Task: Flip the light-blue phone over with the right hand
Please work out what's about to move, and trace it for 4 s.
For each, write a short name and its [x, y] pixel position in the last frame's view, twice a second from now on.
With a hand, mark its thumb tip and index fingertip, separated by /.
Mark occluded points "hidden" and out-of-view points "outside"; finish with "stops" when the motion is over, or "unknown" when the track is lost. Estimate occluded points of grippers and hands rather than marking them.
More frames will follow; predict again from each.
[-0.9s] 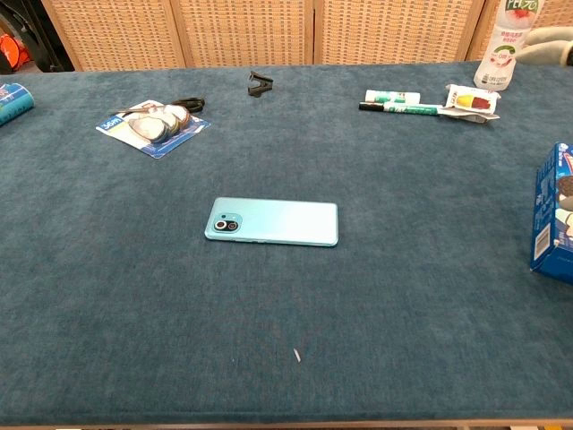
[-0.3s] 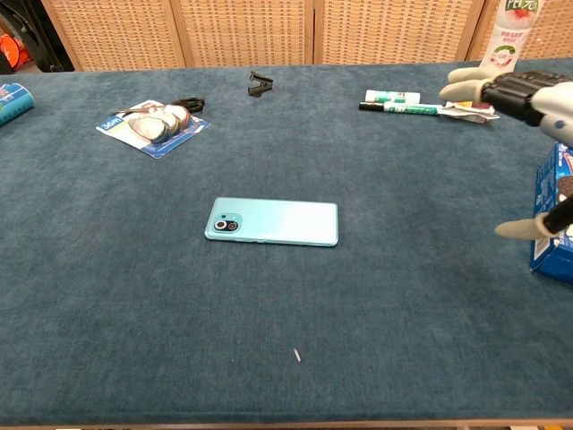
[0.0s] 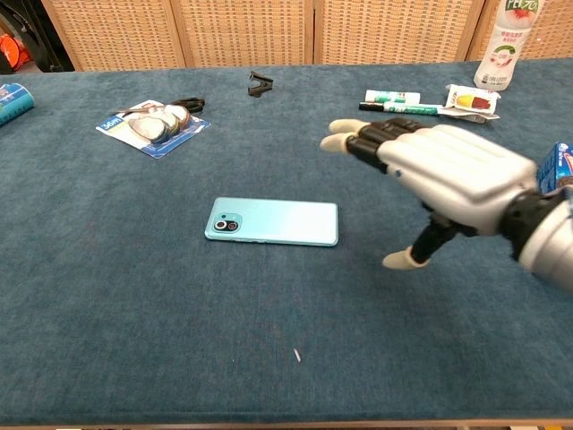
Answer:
light-blue phone: [272, 221] [272, 221] [272, 221] [272, 221] [272, 221] [270, 197] [271, 170] [275, 167] [276, 168]
right robot hand: [385, 262]/[322, 144] [304, 245]/[248, 153] [284, 248]/[229, 164] [281, 250]/[228, 174] [279, 249]/[235, 186] [272, 211]/[245, 178] [282, 170]/[264, 148] [298, 141]/[273, 93] [403, 130]/[362, 18]

